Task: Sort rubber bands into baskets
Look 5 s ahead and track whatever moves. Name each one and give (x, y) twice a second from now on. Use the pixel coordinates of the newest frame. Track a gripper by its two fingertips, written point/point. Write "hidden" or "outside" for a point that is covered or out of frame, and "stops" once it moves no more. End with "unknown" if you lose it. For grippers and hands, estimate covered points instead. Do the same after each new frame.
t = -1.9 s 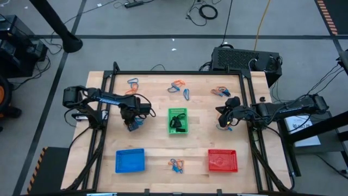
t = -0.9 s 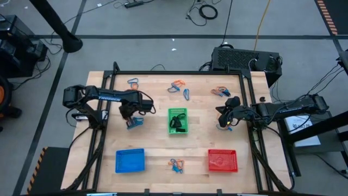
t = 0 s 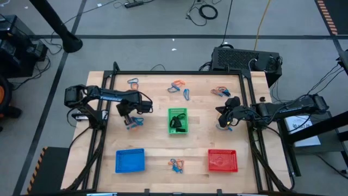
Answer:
robot's left gripper: (119, 111)/(119, 111) (122, 114)/(122, 114) (127, 115)/(127, 115) (128, 115)/(128, 115) (129, 118)/(129, 118) (131, 114)/(131, 114) (131, 113)/(131, 113) (135, 113)/(135, 113) (173, 113)/(173, 113) (176, 110)/(176, 110) (176, 111)/(176, 112)

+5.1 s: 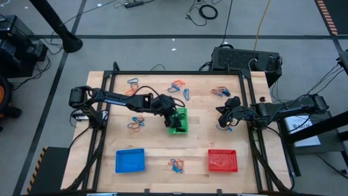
black band: hidden hidden hidden hidden hidden (225, 121) (225, 121) (225, 121) (222, 120) (209, 116) (198, 122)
robot's left gripper: (176, 111)/(176, 113) (180, 106)/(181, 109) (192, 107)/(193, 110) (183, 107)/(184, 111) (181, 111)/(181, 115) (181, 113)/(181, 116) (180, 116)/(180, 119) (180, 117)/(180, 120) (181, 117)/(181, 120) (191, 120)/(191, 123) (194, 126)/(193, 132)
robot's right gripper: (216, 109)/(216, 109) (216, 109)/(216, 109) (219, 104)/(219, 104) (219, 113)/(219, 113) (222, 113)/(222, 113) (226, 115)/(229, 113) (231, 120)/(234, 118) (231, 122)/(234, 121) (225, 115)/(225, 115) (211, 113)/(211, 113) (204, 121)/(204, 121)

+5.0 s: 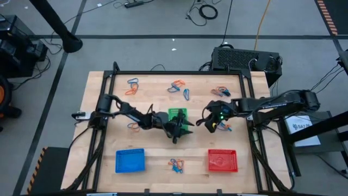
black band: (198, 122) (194, 123) (193, 124) (193, 123) (190, 118) (185, 112) (182, 114) stops
robot's left gripper: (194, 126)/(193, 132) (195, 122)/(194, 128) (195, 122)/(194, 128) (194, 124)/(194, 125) (193, 120)/(193, 120) (185, 116)/(185, 116) (182, 115)/(182, 115) (181, 114)/(181, 115) (180, 112)/(181, 116) stops
robot's right gripper: (204, 121)/(204, 121) (200, 122)/(200, 122) (199, 122)/(199, 122) (199, 122)/(199, 122) (197, 120)/(198, 119) (200, 113)/(202, 109) (220, 90)/(224, 87) (224, 94)/(227, 91) (225, 96)/(228, 93) (229, 94)/(231, 92) (231, 92)/(231, 92)

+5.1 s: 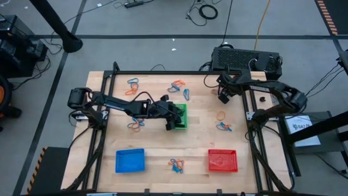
black band: hidden (214, 97) (202, 106) (200, 109) (199, 111) (199, 111) (197, 111) (191, 108) hidden hidden hidden
robot's left gripper: (180, 109)/(181, 114) (185, 115)/(185, 121) (191, 112)/(191, 118) (195, 108)/(195, 121) (202, 108)/(203, 120) (201, 106)/(202, 117) (201, 110)/(201, 110) (189, 107)/(189, 108) (180, 111)/(180, 112) (179, 113)/(180, 118) (176, 109)/(177, 116)
robot's right gripper: (231, 91)/(231, 91) (217, 99)/(217, 99) (204, 108)/(204, 108) (203, 112)/(203, 112) (201, 111)/(201, 111) (202, 112)/(202, 112) (202, 111)/(202, 111) (206, 112)/(207, 109) (203, 117)/(203, 114) (201, 118)/(203, 114) (201, 110)/(203, 107)

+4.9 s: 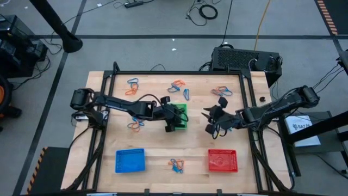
robot's left gripper: (178, 110)/(179, 116) (153, 113)/(154, 119) (139, 113)/(141, 119) (142, 105)/(143, 111) (140, 112)/(142, 117) (140, 115)/(141, 120) (141, 116)/(141, 116) (144, 112)/(144, 112) (142, 130)/(142, 130) (136, 152)/(136, 152) (137, 156)/(137, 158)
robot's right gripper: (202, 112)/(203, 109) (200, 107)/(202, 104) (196, 97)/(198, 94) (194, 99)/(196, 95) (193, 101)/(195, 98) stops

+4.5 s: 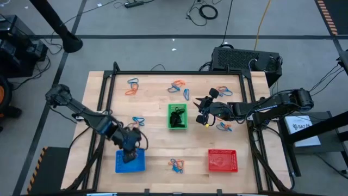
orange rubber band: (221, 89) (221, 89) (221, 89) (221, 89) hidden hidden hidden hidden (204, 86) (193, 109) (186, 128)
robot's left gripper: (136, 152)/(136, 152) (137, 156)/(137, 158) (137, 153)/(138, 156) (173, 123)/(172, 126) (173, 112)/(172, 115) (172, 121)/(171, 124) (172, 121)/(171, 125) (172, 122)/(171, 125) (172, 122)/(172, 125) (177, 121)/(176, 125) (183, 124)/(180, 134)
robot's right gripper: (194, 102)/(196, 99) (194, 102)/(196, 99) (194, 102)/(196, 99) (198, 97)/(200, 94) (219, 82)/(221, 80) (216, 88)/(219, 88) (215, 89)/(217, 88) (214, 86)/(215, 86) (206, 86)/(206, 86) (188, 111)/(188, 111) (186, 133)/(186, 133)

